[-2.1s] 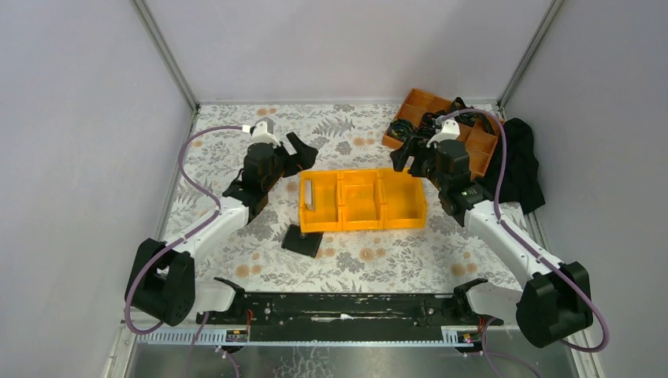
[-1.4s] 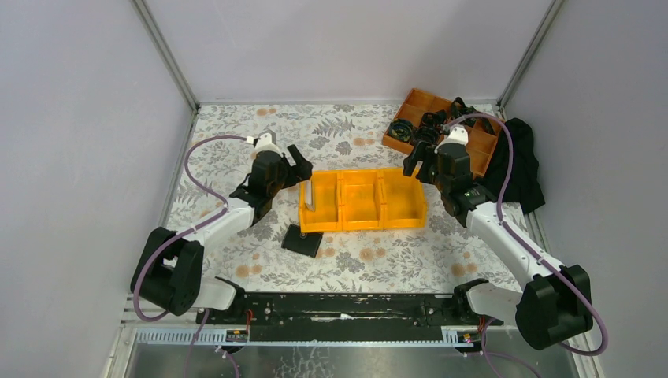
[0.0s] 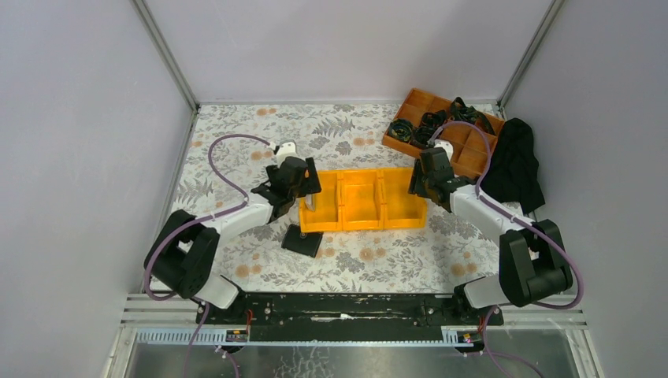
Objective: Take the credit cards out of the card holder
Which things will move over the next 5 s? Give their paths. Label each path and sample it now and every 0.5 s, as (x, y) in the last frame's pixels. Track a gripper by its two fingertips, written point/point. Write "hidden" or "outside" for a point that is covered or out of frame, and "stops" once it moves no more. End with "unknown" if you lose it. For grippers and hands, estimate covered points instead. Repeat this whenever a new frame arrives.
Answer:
yellow three-compartment bin: (362, 199) (360, 196) (353, 182) (349, 172) stops
black card holder: (303, 241) (303, 241) (303, 241) (303, 241) (303, 241) (303, 241) (303, 241) (302, 241) (302, 242) (311, 240) (326, 236)
robot's left gripper: (290, 185)/(316, 179) (287, 175)/(313, 169) (280, 177)/(306, 171) (278, 177)/(304, 170) (277, 180)/(305, 173) (296, 218)/(322, 215) (274, 236)/(286, 228) (275, 240)/(275, 240) (280, 241)/(280, 241) (277, 240)/(293, 230) (291, 235)/(311, 226)
robot's right gripper: (413, 185)/(428, 187) (415, 185)/(420, 186) (409, 176)/(413, 177) (399, 171)/(412, 173) (395, 155)/(419, 160) (366, 186)/(390, 179) (335, 236)/(348, 226) (311, 239)/(326, 226) (316, 238)/(318, 236) (327, 235)/(327, 235) (348, 237)/(348, 237)

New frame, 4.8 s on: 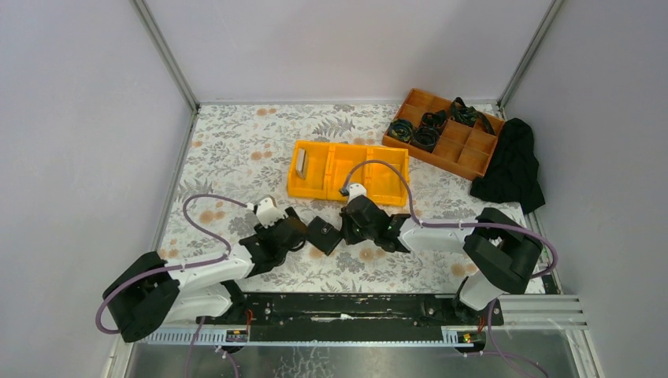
black card holder: (324, 235) (329, 237) (330, 237) (330, 238) (333, 240) (340, 243) stops
robot's left gripper: (285, 237)/(305, 226) (302, 233)/(307, 230) (306, 237)/(306, 237) (309, 238)/(309, 238) (310, 237)/(310, 237) (311, 236)/(311, 236) (314, 235)/(316, 235) stops
robot's right gripper: (341, 232)/(341, 232) (341, 243)/(355, 238) (325, 223)/(339, 216) (326, 231)/(337, 224) (328, 236)/(339, 228) (339, 236)/(339, 236) (335, 235)/(350, 226) (340, 242)/(352, 234) (341, 245)/(351, 239) (344, 240)/(344, 240) (340, 243)/(352, 236)

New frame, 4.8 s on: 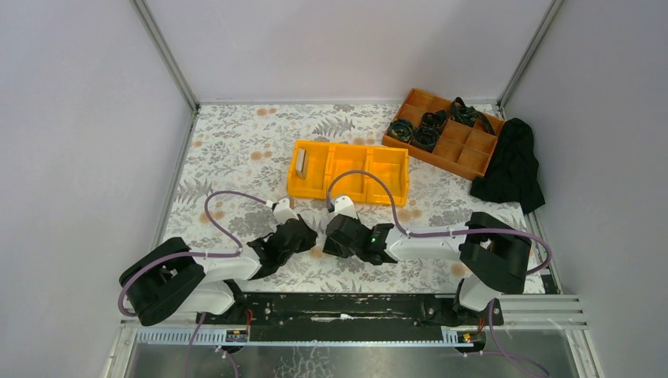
black card holder: (340, 240) (340, 240) (340, 241) (341, 242) (341, 242) (342, 242) (343, 239) (341, 237) (341, 236) (345, 233) (353, 234)
robot's left gripper: (315, 235)/(317, 234) (315, 235)/(317, 234) (314, 236)/(316, 235) (318, 235)/(324, 234) (340, 238)/(344, 238) (342, 244)/(342, 244) (342, 240)/(342, 240) (340, 238)/(340, 238) (339, 239)/(339, 239) (339, 238)/(339, 238) (351, 233)/(351, 233)
robot's right gripper: (339, 243)/(350, 237) (338, 237)/(349, 228) (337, 238)/(346, 231) (342, 238)/(344, 236) (343, 230)/(347, 227) (346, 235)/(350, 232) (342, 244)/(358, 232) (344, 236)/(344, 236) (343, 237)/(349, 232) (347, 233)/(347, 233) (361, 237)/(361, 237)

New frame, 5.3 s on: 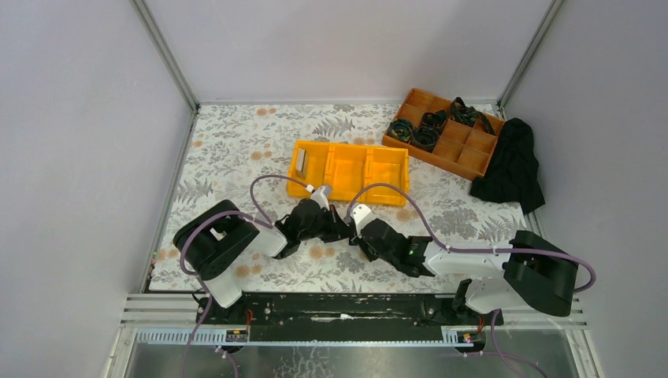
black card holder: (358, 236) (353, 238) (349, 241) (349, 245) (353, 247) (357, 249) (364, 248) (366, 246) (367, 244) (369, 240) (369, 236)
robot's left gripper: (354, 233)/(354, 233) (350, 233)/(351, 233) (331, 225)/(334, 225) (332, 236)/(335, 236) (343, 234)/(345, 234) (357, 245)/(359, 246) (370, 246)/(370, 246) (371, 244)/(371, 244) (363, 238)/(364, 238) (345, 241)/(346, 241) (350, 238)/(351, 238)
robot's right gripper: (359, 241)/(359, 241) (353, 239)/(353, 239) (348, 232)/(348, 232) (351, 240)/(351, 240) (361, 243)/(361, 243) (369, 241)/(369, 241) (369, 244)/(392, 228) (382, 235)/(384, 234) (388, 240)/(388, 240) (392, 235)/(392, 235) (388, 230)/(388, 230)

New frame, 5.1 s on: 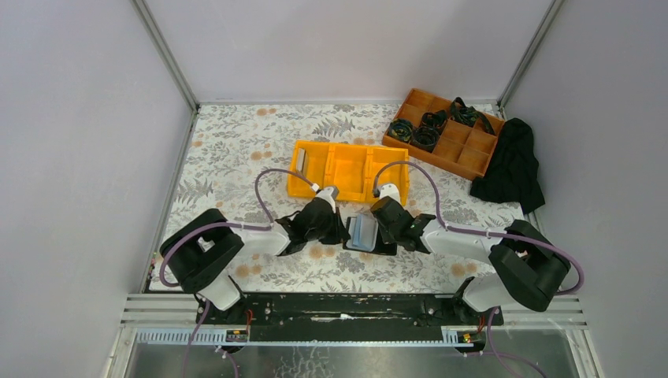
black card holder: (369, 235) (369, 232) (368, 230) (367, 230) (365, 230) (369, 230) (378, 232) (381, 232) (386, 232) (394, 233) (392, 233)
robot's left gripper: (351, 238)/(351, 238) (352, 230)/(352, 230) (351, 235)/(352, 235) (342, 222)/(343, 222) (347, 226)/(347, 226) (355, 229)/(356, 229) (363, 233)/(364, 233) (365, 233)/(365, 234) (373, 232)/(374, 233) (395, 227)/(396, 227) (396, 221)/(396, 222)
robot's right gripper: (386, 229)/(386, 229) (387, 227)/(387, 227) (385, 227)/(385, 227) (387, 227)/(387, 227) (387, 227)/(387, 227) (388, 226)/(388, 226) (384, 223)/(397, 219) (378, 224)/(395, 218) (400, 212)/(403, 211) (415, 225)/(418, 225) (413, 225)/(416, 225)

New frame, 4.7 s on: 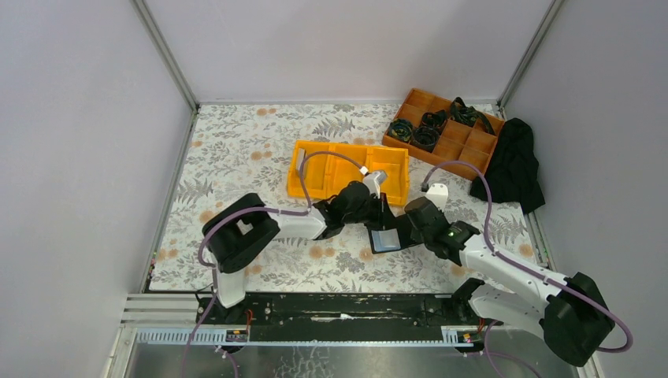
black card holder: (395, 234) (390, 233) (374, 231) (371, 230) (370, 224) (370, 220) (370, 220) (372, 225) stops
robot's left gripper: (400, 225)/(400, 225) (381, 222)/(388, 224) (356, 228)/(368, 229) (348, 237)/(361, 235) (353, 230)/(366, 227) (359, 222)/(369, 220) (379, 214)/(381, 213) (394, 218)/(394, 218) (390, 218)/(391, 218) (385, 221)/(386, 221) (371, 221)/(380, 220)
robot's right gripper: (417, 225)/(421, 225) (403, 229)/(405, 229) (384, 229)/(386, 229) (381, 227)/(383, 227) (381, 226)/(383, 226) (382, 224)/(384, 224) (384, 222)/(386, 222) (384, 226)/(386, 226) (393, 226)/(400, 226) (395, 232)/(404, 232) (397, 230)/(398, 230)

